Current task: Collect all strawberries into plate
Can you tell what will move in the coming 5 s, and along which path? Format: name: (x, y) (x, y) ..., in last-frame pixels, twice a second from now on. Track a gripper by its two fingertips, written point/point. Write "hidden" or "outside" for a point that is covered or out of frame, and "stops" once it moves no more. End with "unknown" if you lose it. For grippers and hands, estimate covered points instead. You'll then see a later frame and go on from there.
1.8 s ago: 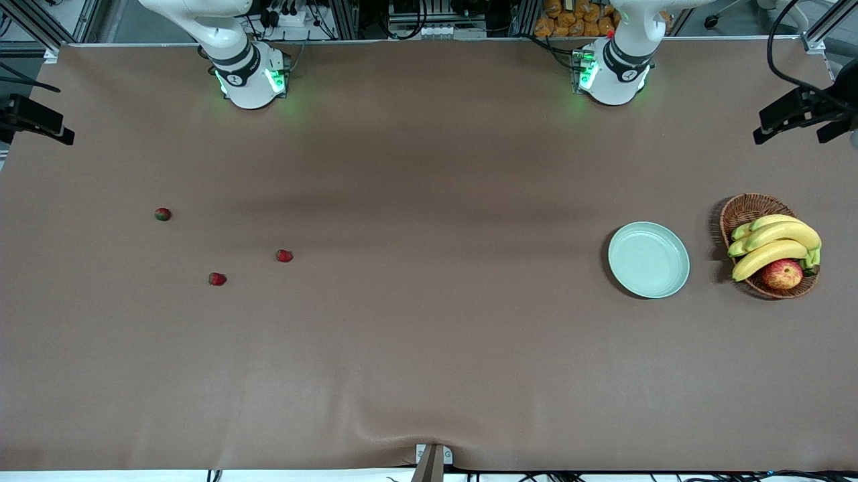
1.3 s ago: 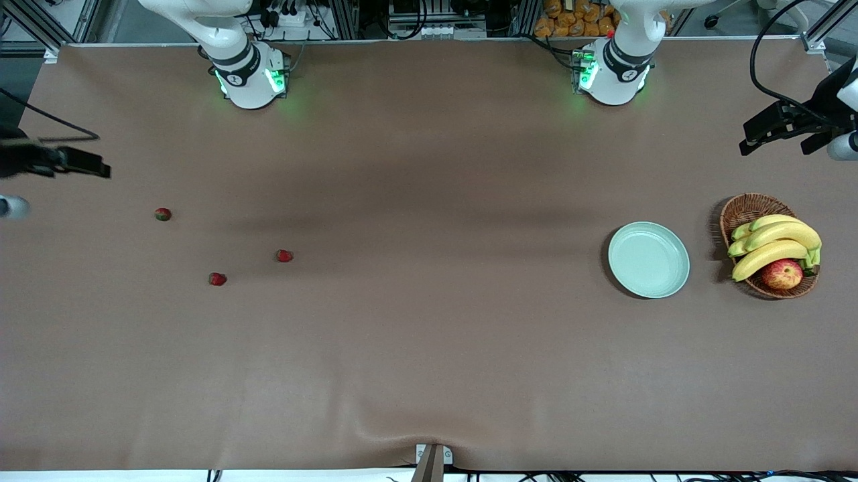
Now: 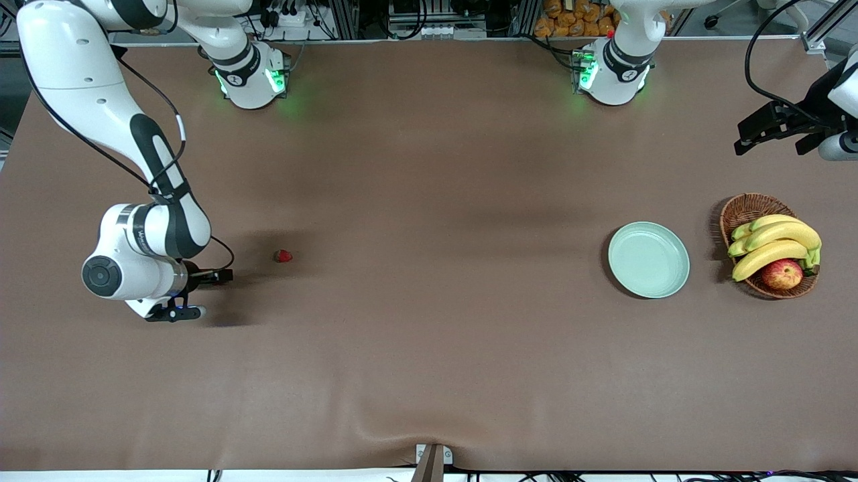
robot's left gripper: (738, 151)/(796, 149) (738, 151)/(796, 149) (738, 151)/(796, 149) (738, 151)/(795, 149) (731, 151)/(789, 151) (706, 166)/(763, 169) (653, 193)/(706, 201) (559, 222)/(605, 222) (463, 243)/(497, 222) (434, 248)/(449, 216) (434, 243)/(439, 211)
robot's right gripper: (195, 279)/(229, 276) (198, 281)/(230, 278) (212, 280)/(226, 278) (223, 307)/(237, 304) (348, 274)/(361, 273) (418, 230)/(431, 227) (418, 234)/(442, 227) (345, 258)/(380, 254) (266, 263)/(302, 258) (262, 257)/(296, 252) (266, 258)/(296, 252)

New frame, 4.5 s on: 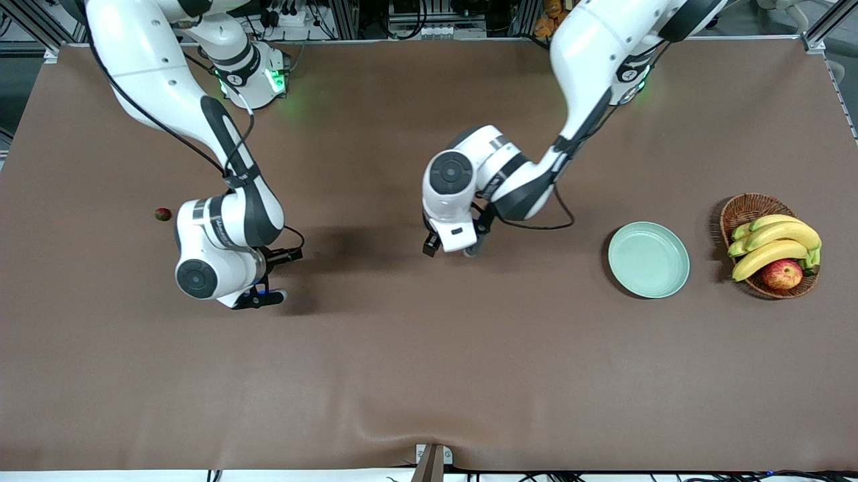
red strawberry: hidden hidden hidden hidden hidden (381, 261) (420, 243) (443, 235) (442, 237) (442, 237) hidden
robot's left gripper: (435, 248)/(452, 216) (433, 244)/(439, 211) (434, 239)/(440, 210) (433, 235)/(437, 219) (447, 253)/(450, 242) (539, 261)/(547, 250) (636, 262)/(647, 254) (633, 263)/(644, 259) (628, 270)/(658, 260) (527, 268)/(557, 248) (446, 267)/(466, 238)
robot's right gripper: (262, 257)/(295, 252) (265, 258)/(297, 252) (274, 254)/(287, 251) (271, 273)/(283, 270) (292, 282)/(304, 279) (387, 257)/(398, 253) (437, 226)/(449, 224) (422, 234)/(447, 229) (346, 255)/(375, 253) (209, 251)/(247, 249) (155, 228)/(190, 221)

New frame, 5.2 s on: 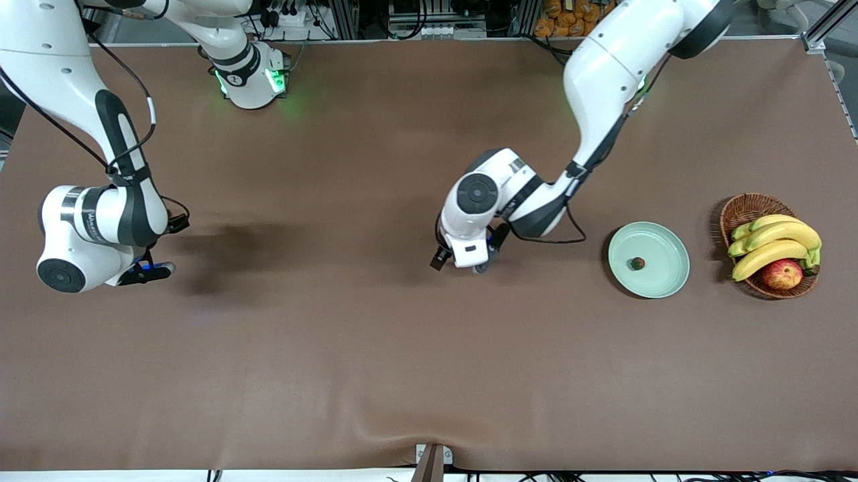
robot's left gripper: (441, 263)/(458, 234) (438, 253)/(453, 225) (440, 247)/(446, 236) (462, 264)/(469, 253) (559, 271)/(567, 260) (624, 257)/(635, 250) (657, 257)/(670, 253) (650, 264)/(683, 258) (608, 262)/(645, 249) (533, 256)/(567, 236) (469, 262)/(498, 238)
robot's right gripper: (148, 223)/(183, 217) (140, 220)/(172, 215) (146, 215)/(175, 210) (152, 211)/(175, 207) (159, 210)/(169, 208) (173, 235)/(184, 232) (297, 236)/(307, 233) (397, 233)/(407, 233) (411, 234)/(430, 234) (347, 247)/(377, 251) (191, 227)/(223, 235)

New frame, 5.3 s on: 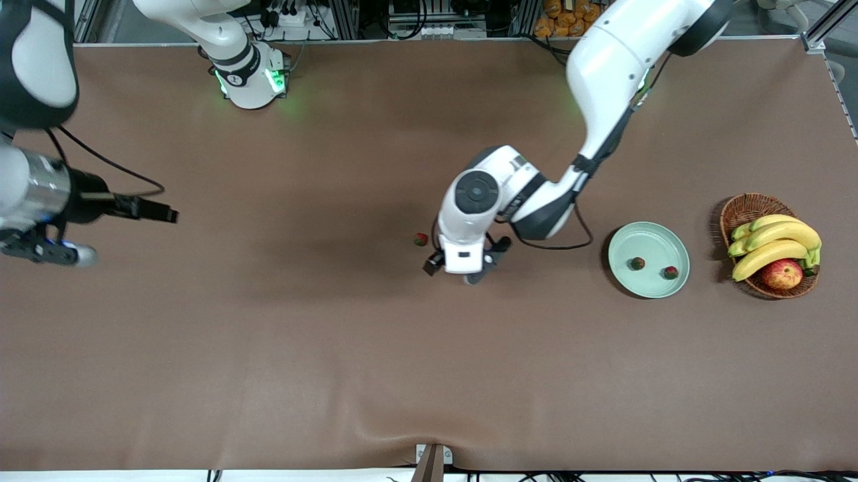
red strawberry with green top: (420, 240) hidden hidden hidden hidden hidden hidden hidden hidden hidden (653, 254)
robot's left gripper: (435, 269)/(460, 242) (414, 265)/(434, 239) (407, 254)/(426, 232) (413, 249)/(425, 236) (417, 247)/(426, 237) (454, 252)/(464, 241) (565, 253)/(579, 245) (637, 259)/(652, 254) (653, 261)/(673, 258) (658, 260)/(700, 254) (683, 237)/(735, 228)
robot's right gripper: (131, 210)/(174, 216) (66, 174)/(124, 173) (15, 144)/(75, 142) (36, 131)/(94, 127) (48, 131)/(103, 127) (38, 132)/(92, 130) (35, 132)/(91, 131) (26, 137)/(83, 137) (27, 145)/(84, 145) (43, 172)/(98, 172) (40, 171)/(95, 171)

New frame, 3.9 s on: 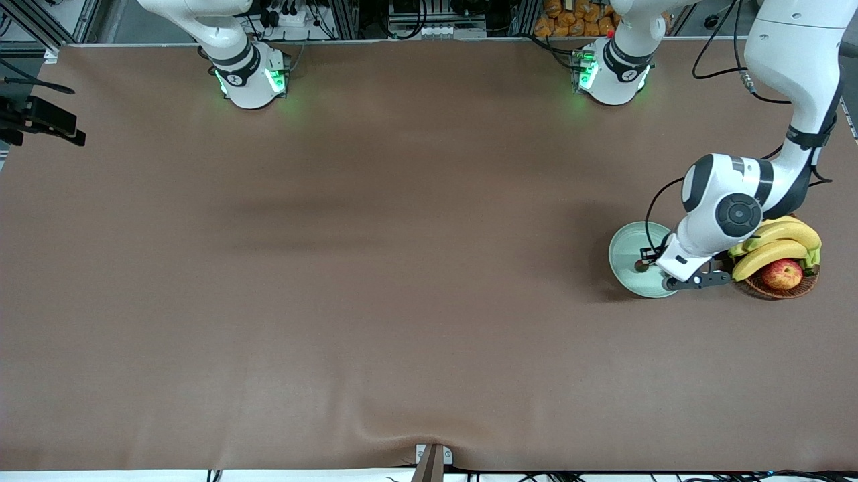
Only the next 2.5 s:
robot's left gripper: (652, 261)/(668, 258) (656, 262)/(697, 257) (678, 241)/(729, 233) (690, 193)/(750, 184) (702, 178)/(760, 170) (702, 163)/(760, 155)
robot's right gripper: (27, 141)/(84, 141) (43, 171)/(97, 171) stops

